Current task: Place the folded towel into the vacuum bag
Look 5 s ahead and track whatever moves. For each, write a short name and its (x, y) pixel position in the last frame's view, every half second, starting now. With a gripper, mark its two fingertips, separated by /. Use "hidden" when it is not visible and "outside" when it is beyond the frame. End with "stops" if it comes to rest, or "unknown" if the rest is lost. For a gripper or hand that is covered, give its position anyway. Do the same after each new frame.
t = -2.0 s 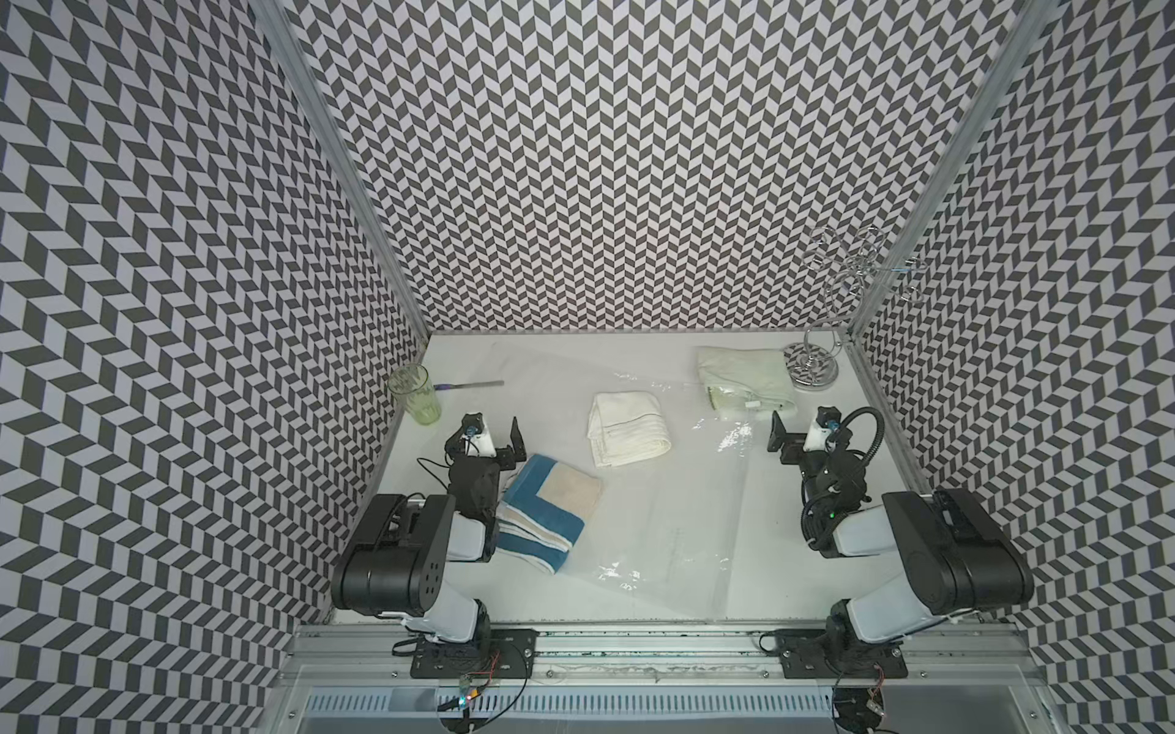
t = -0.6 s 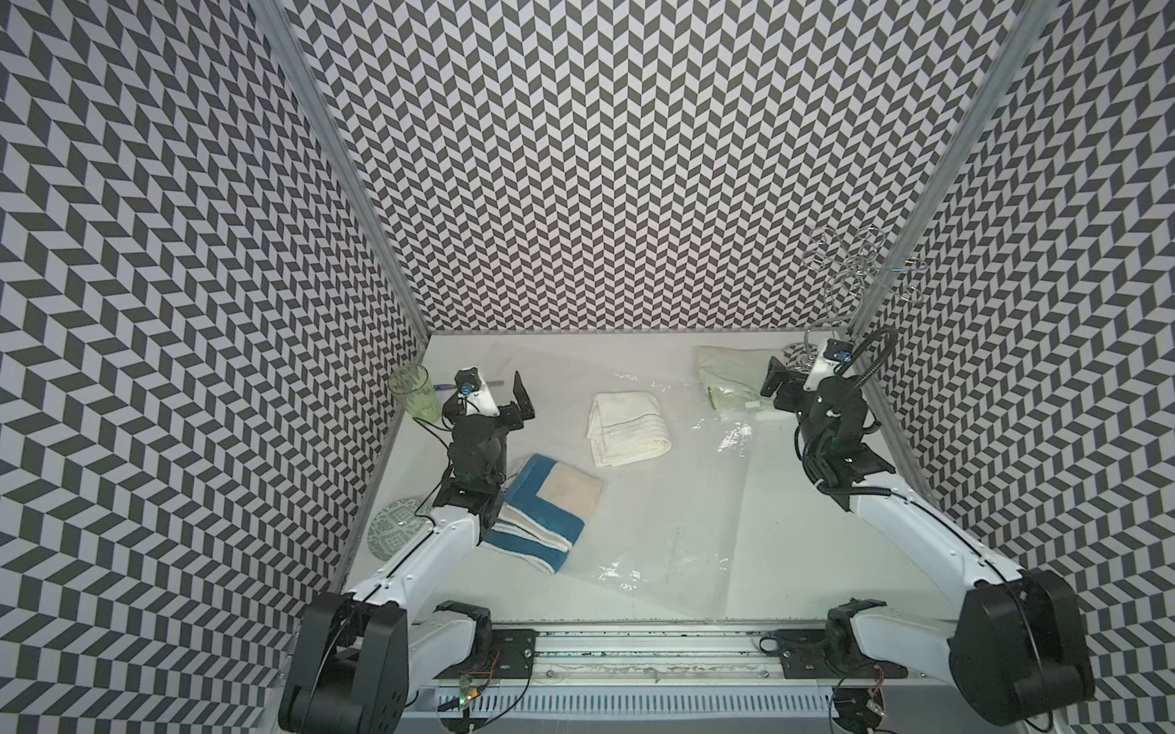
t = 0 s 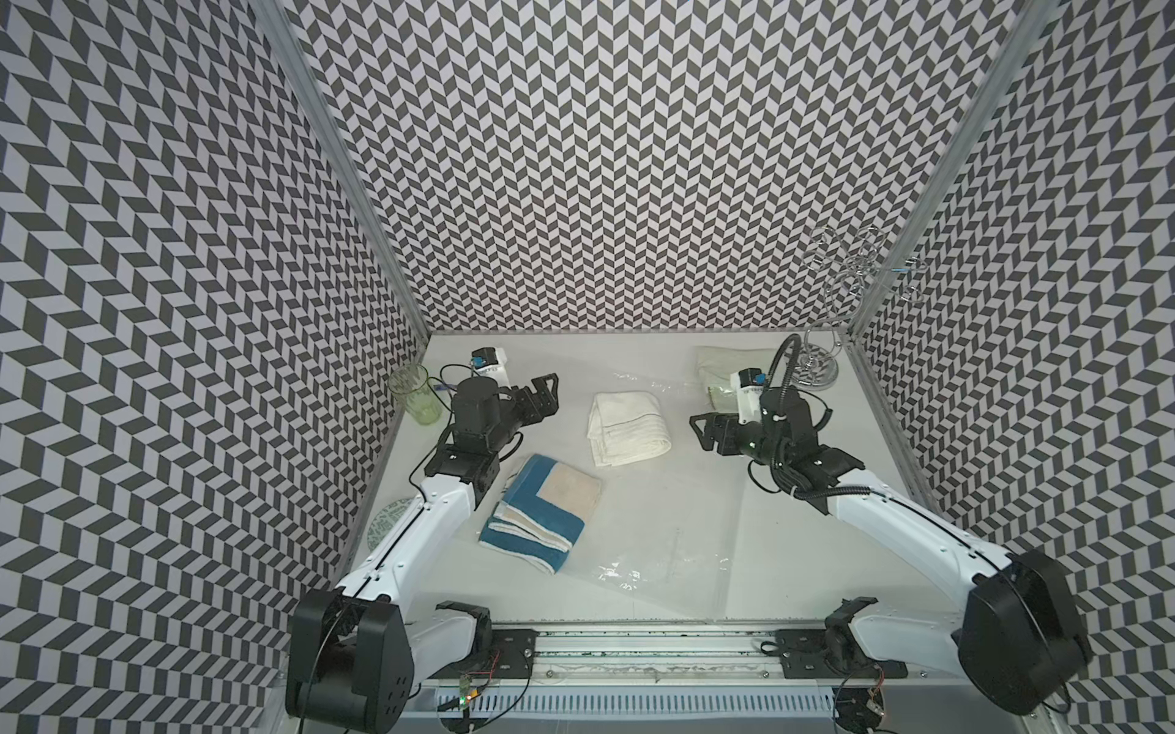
blue and beige folded towel: (543, 510) (543, 510) (545, 508) (561, 465) stops
white folded towel: (628, 428) (628, 428) (628, 428) (644, 414) (645, 413) (646, 413) (645, 413) (686, 426) (790, 457) (836, 462) (843, 458)
robot's left gripper: (520, 388)/(556, 378) (575, 443)/(606, 435) (569, 477)/(595, 462) (587, 431)/(610, 417) (567, 422)/(592, 409) (569, 439)/(596, 428) (567, 458)/(591, 445) (566, 458)/(587, 444) (562, 459)/(583, 444) (567, 458)/(588, 443) (558, 421)/(583, 410)
robot's right gripper: (693, 418)/(724, 419) (672, 455)/(684, 455) (678, 483)/(692, 484) (667, 496)/(680, 499) (646, 471)/(667, 475) (658, 405)/(688, 419) (648, 419)/(677, 438) (655, 406)/(658, 407) (813, 433)/(816, 435) (844, 477)/(864, 496) (816, 445)/(853, 468)

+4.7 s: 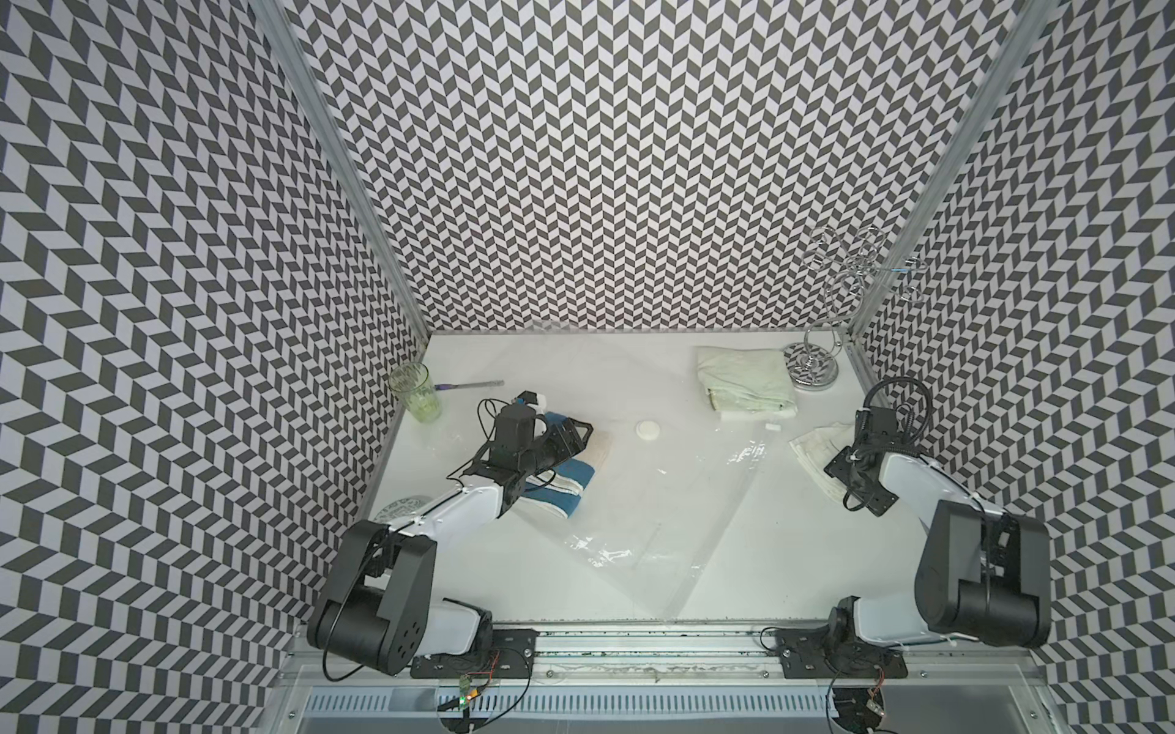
blue and beige folded towel: (556, 462) (556, 462) (555, 462) (553, 462) (602, 455) (653, 457) (659, 464) (659, 464) (659, 464) (657, 468) (655, 473)
robot's left gripper: (568, 441)/(590, 428) (540, 426)/(566, 413) (510, 426)/(535, 409) (513, 435)/(538, 418) (517, 433)/(541, 417) (572, 443)/(597, 431) (588, 450)/(611, 440) (591, 482)/(612, 472) (592, 488)/(612, 477) (591, 497)/(611, 486) (592, 500)/(611, 489)
robot's right gripper: (841, 473)/(873, 500) (705, 442)/(737, 453) (576, 481)/(603, 497) (559, 479)/(580, 493) (598, 452)/(601, 453) (682, 487)/(686, 488) (685, 468)/(709, 475) (690, 475)/(702, 482) (690, 480)/(707, 488) (679, 470)/(681, 471) (671, 491)/(672, 492)

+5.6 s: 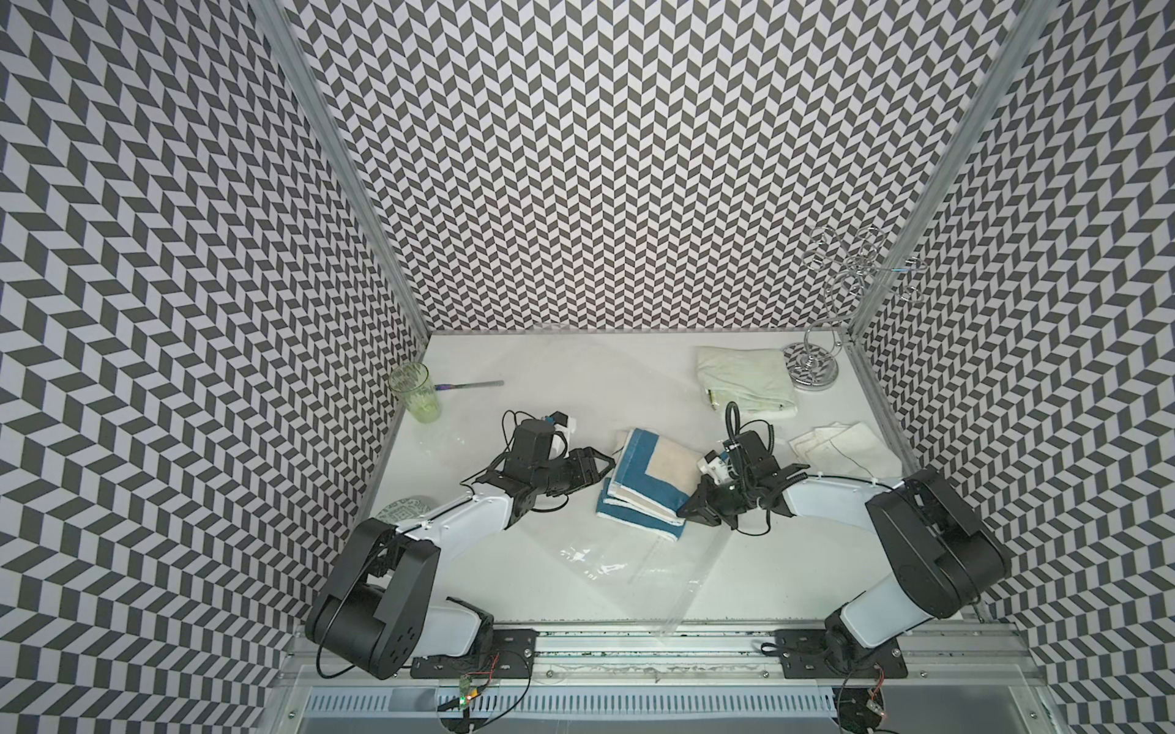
robot's left gripper: (596, 472)/(615, 464) (604, 492)/(623, 484) (611, 489)/(623, 484) (627, 457)/(629, 457) (608, 498)/(609, 498) (601, 504)/(604, 503) (601, 453)/(610, 451) (614, 503)/(614, 502) (621, 467)/(621, 467) (629, 482)/(629, 482) (633, 481)/(633, 481)
robot's right gripper: (677, 515)/(678, 516) (676, 509)/(677, 510) (676, 509)/(677, 510) (674, 482)/(675, 483) (664, 510)/(665, 510) (668, 507)/(678, 514) (664, 450)/(678, 456) (651, 503)/(663, 509) (668, 469)/(692, 475) (657, 484)/(674, 489) (652, 467)/(658, 467)

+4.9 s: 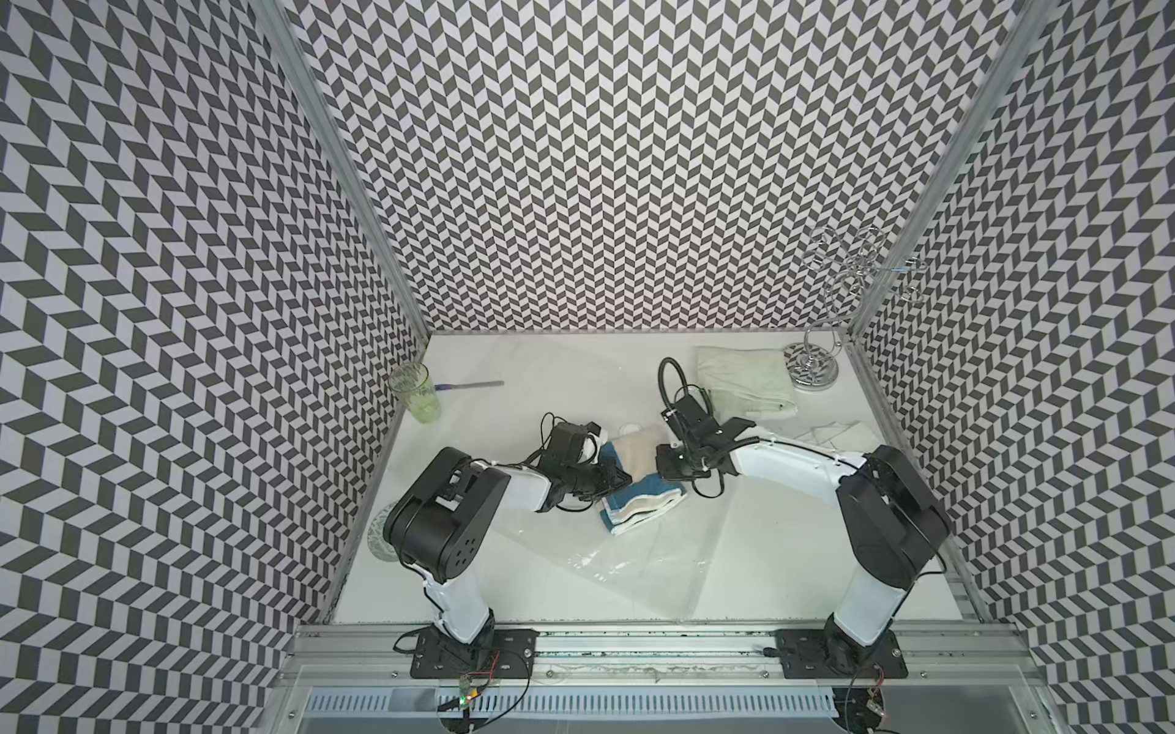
blue and beige folded towel: (639, 479) (633, 483) (622, 488) (617, 488) (615, 488) (608, 483) (600, 477) (615, 488) (630, 490) (645, 491) (650, 473)
clear plastic vacuum bag: (600, 470) (600, 470) (597, 472) (595, 470) (595, 470) (592, 469) (589, 468) (589, 468) (583, 465) (576, 461) (573, 452)
robot's left gripper: (631, 482)/(632, 482) (631, 482)/(631, 482) (631, 486)/(631, 486) (593, 489)/(594, 489) (602, 494)/(602, 494) (559, 467)/(559, 467) (555, 472)/(556, 472) (558, 477)/(558, 477) (576, 491)/(576, 490) (602, 454)/(603, 453) (599, 403)/(599, 403)
robot's right gripper: (659, 471)/(665, 471) (650, 474)/(655, 472) (625, 492)/(628, 491) (628, 486)/(631, 485) (599, 501)/(615, 495) (575, 514)/(607, 493) (585, 515)/(610, 492) (611, 498)/(621, 491) (668, 458)/(676, 456) (654, 505)/(662, 502) (622, 476)/(630, 474)

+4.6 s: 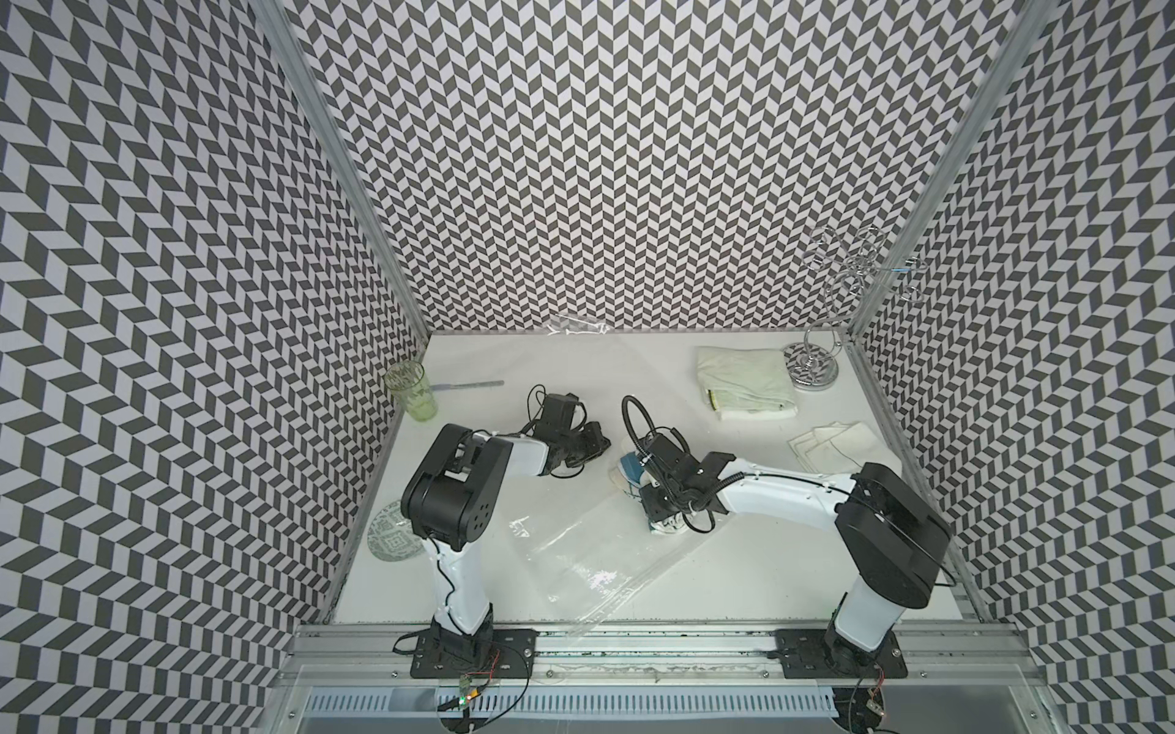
blue and beige folded towel: (648, 492) (651, 468) (674, 458) (690, 458) (701, 452) (718, 440) (715, 449) (714, 453) (714, 451) (692, 448) (694, 445)
clear plastic vacuum bag: (575, 461) (572, 450) (572, 446) (574, 444) stops
robot's left gripper: (607, 444)/(608, 444) (599, 405)/(599, 405) (596, 467)/(599, 466) (597, 469)/(599, 468) (602, 457)/(620, 456) (628, 519)/(660, 541) (615, 515)/(639, 538) (612, 505)/(629, 521) (608, 507)/(619, 517) (624, 515)/(625, 516) (609, 508)/(618, 517)
robot's right gripper: (648, 508)/(656, 505) (626, 473)/(633, 472) (685, 457)/(693, 457) (688, 468)/(696, 468) (688, 446)/(696, 446) (713, 442)/(721, 443) (712, 454)/(719, 456) (711, 456)/(719, 457) (711, 455)/(718, 456) (685, 440)/(692, 441) (688, 447)/(695, 449)

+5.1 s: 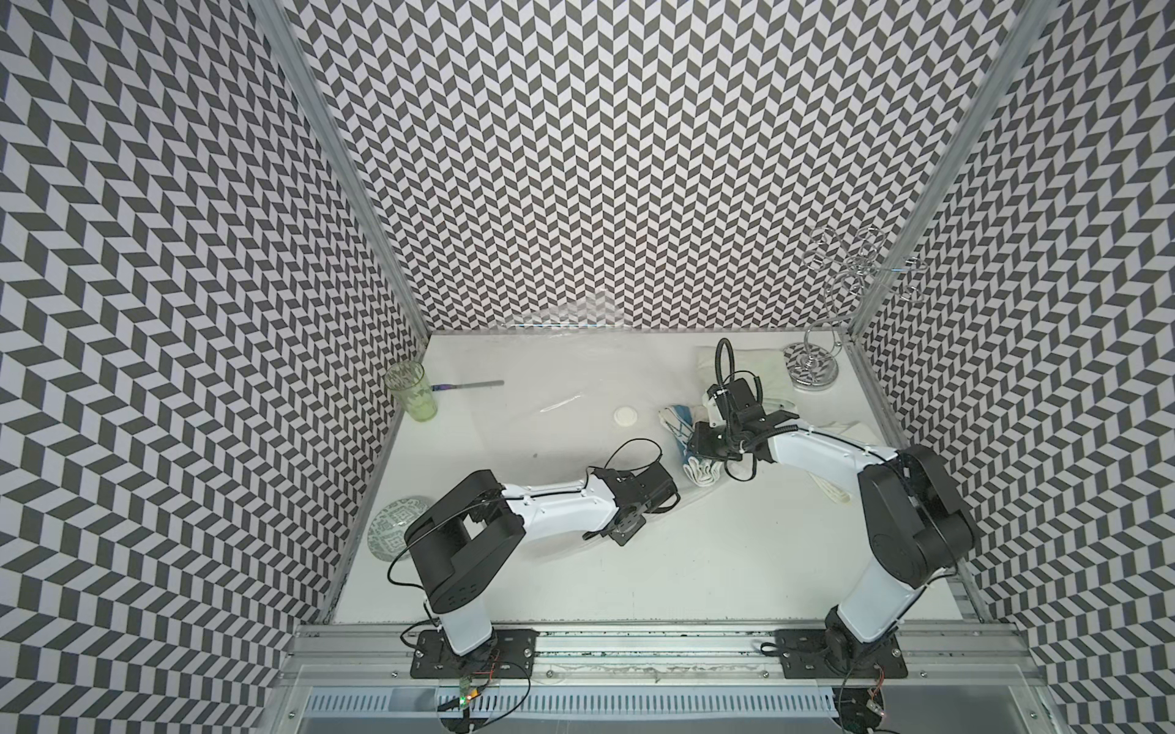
blue and beige folded towel: (696, 444) (696, 424) (697, 462) (692, 511) (686, 513) (681, 511) (676, 510) (673, 515) (664, 517) (660, 518) (676, 519)
robot's left gripper: (605, 506)/(614, 516) (620, 507)/(621, 507) (641, 483)/(641, 483) (647, 482)/(647, 482) (652, 467)/(652, 467) (664, 466)/(664, 466) (663, 466)/(664, 466) (658, 472)/(659, 472) (659, 473)/(659, 473) (655, 479)/(655, 480) (660, 509)/(660, 509)
robot's right gripper: (692, 445)/(699, 447) (691, 442)/(698, 442) (703, 465)/(710, 464) (681, 507)/(687, 506) (681, 529)/(688, 528) (660, 508)/(666, 508) (667, 512)/(674, 511) (666, 521)/(672, 520) (647, 525)/(653, 523) (635, 520)/(661, 510) (676, 523)/(706, 526)

